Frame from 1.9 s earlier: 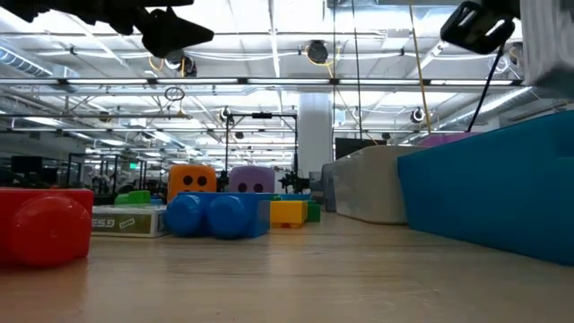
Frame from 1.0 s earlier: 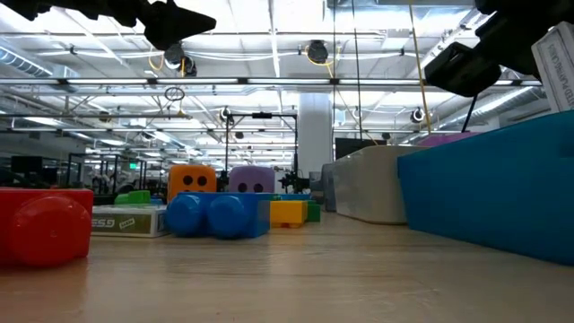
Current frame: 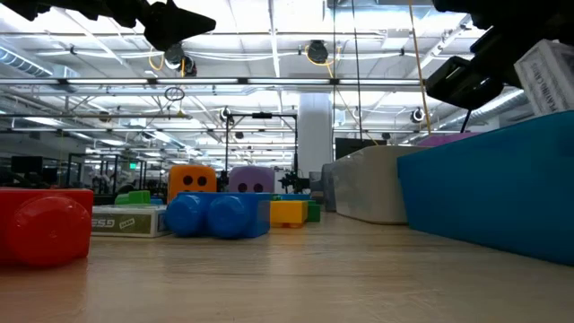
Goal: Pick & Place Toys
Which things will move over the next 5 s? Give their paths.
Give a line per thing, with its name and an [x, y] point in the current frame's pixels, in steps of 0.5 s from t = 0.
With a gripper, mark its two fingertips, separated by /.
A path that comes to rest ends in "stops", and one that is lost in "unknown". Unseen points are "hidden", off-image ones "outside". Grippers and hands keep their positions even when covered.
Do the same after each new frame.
robot's left gripper: [217, 22]/outside [217, 22]/outside [217, 22]/outside [217, 23]/outside [217, 24]/outside [233, 53]/outside [187, 88]/[175, 38] [136, 193]/[107, 159] [60, 208]/[45, 197] [52, 182]/[34, 186] [7, 211]/outside
robot's right gripper: [568, 101]/[548, 112] [515, 112]/[472, 130] [465, 28]/[436, 50] outside/[411, 6] outside outside outside stops

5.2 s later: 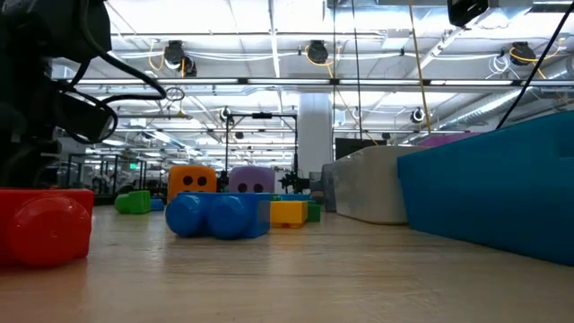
olive and white card box: hidden hidden [135, 160] [169, 32] [186, 0] [182, 3] [229, 0] [417, 7] [521, 55] [546, 81] [529, 100]
robot's left gripper: [6, 226]/outside [18, 229]/outside [99, 194]/[86, 196] [203, 42]/outside [197, 10]/outside [191, 16]/outside [193, 29]/outside [241, 62]/outside [248, 64]/[245, 3] stops
robot's right gripper: outside outside outside outside outside outside outside outside outside [553, 51]/[538, 67] [535, 20]/[499, 66]

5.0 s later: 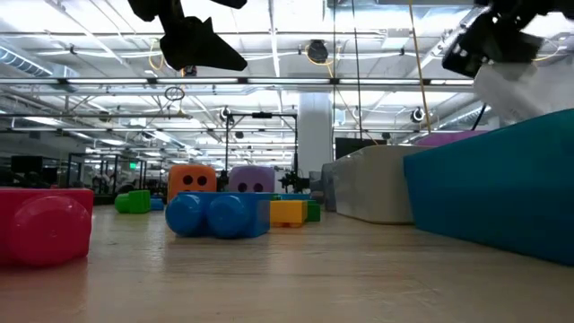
large red block: [27, 227] [27, 227] [27, 227] [38, 227] [65, 227] [91, 227] [91, 228] [91, 228] [91, 228] [116, 226] [138, 223]
large blue block: [219, 215] [219, 215] [219, 215] [219, 215] [219, 215] [219, 215] [230, 215] [235, 215] stops
light green block: hidden hidden hidden hidden hidden [4, 218] [117, 212] [161, 210] [161, 210] hidden hidden
robot's left gripper: [248, 65]/[245, 3] [248, 65]/[246, 3] [264, 39]/outside [254, 24]/outside outside outside [56, 118]/outside outside outside outside [120, 170]/[76, 128]
robot's right gripper: [535, 20]/[499, 66] outside/[426, 18] outside outside outside outside outside stops

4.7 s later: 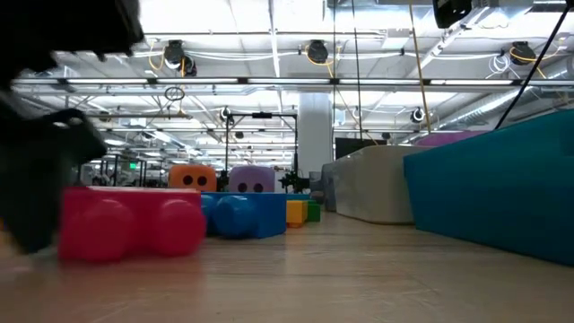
large red block: [131, 224] [143, 223] [156, 221] [163, 220] stops
light green block: hidden hidden hidden hidden hidden hidden [174, 171] [251, 64] [292, 53] [307, 55] [309, 67]
robot's left gripper: [36, 241]/outside [138, 146]/[109, 111] [127, 203]/[118, 204] [141, 210]/[128, 219] [149, 223]/[142, 229] [151, 222]/[142, 230] [164, 184]/[157, 183] [265, 62]/[266, 66] [295, 64]/[299, 70] [313, 61]/[315, 60] [314, 76]/[317, 72]
robot's right gripper: outside outside outside outside outside outside outside outside [402, 31]/[393, 46] [358, 62]/[357, 75] [332, 60]/[326, 77]

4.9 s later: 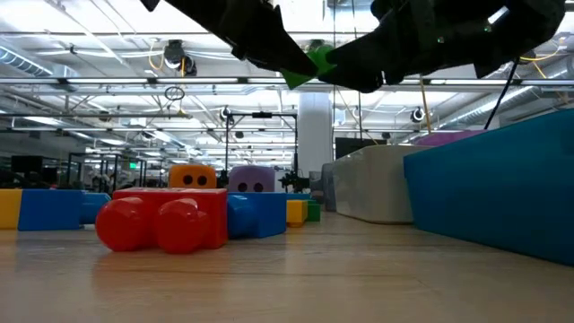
light green block: [309, 66] [309, 67] [329, 78] [353, 91] [373, 130] [386, 149] hidden hidden hidden hidden hidden
robot's left gripper: [315, 74]/[317, 70] [315, 75]/[317, 68] [314, 58]/[317, 44] [293, 32]/[293, 15] [280, 52]/[285, 36] [270, 57]/[276, 40] [270, 60]/[276, 40] [244, 113]/[251, 96] [214, 191]/[233, 178] [218, 201]/[232, 189] [209, 183]/[212, 173]
robot's right gripper: [336, 57]/[330, 75] [323, 59]/[320, 72] [326, 53]/[323, 62] [363, 75]/[361, 80] [385, 121]/[385, 123] [386, 136]/[385, 138] [378, 117]/[377, 124] [377, 107]/[377, 115] stops

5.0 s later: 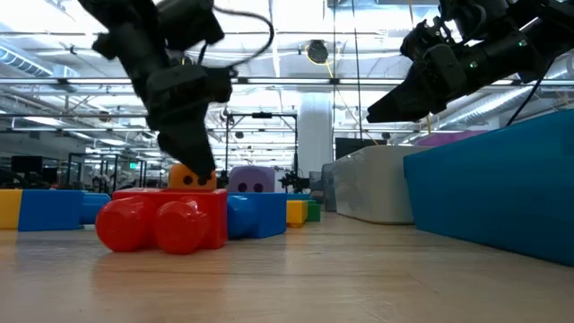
small orange brick: hidden hidden hidden [267, 138] [291, 102] [297, 91] [318, 103] [349, 122] [380, 141] hidden hidden
robot's left gripper: [211, 180]/[215, 170] [197, 205]/[203, 203] [199, 211]/[201, 212] [252, 158]/[254, 158] [291, 103]/[294, 100] [291, 103]/[294, 99] [293, 90]/[296, 82] [263, 55]/[265, 43] [241, 83]/[244, 71] [243, 81]/[247, 68] [241, 84]/[246, 66]
robot's right gripper: [376, 105]/[376, 114] [376, 105]/[376, 114] [375, 105]/[376, 113] [366, 74]/[365, 89] [346, 70]/[339, 88] [314, 87]/[311, 98] [317, 84]/[316, 87] [354, 92]/[352, 95] [393, 130]/[393, 131] [378, 124]/[379, 127] [363, 93]/[366, 102]

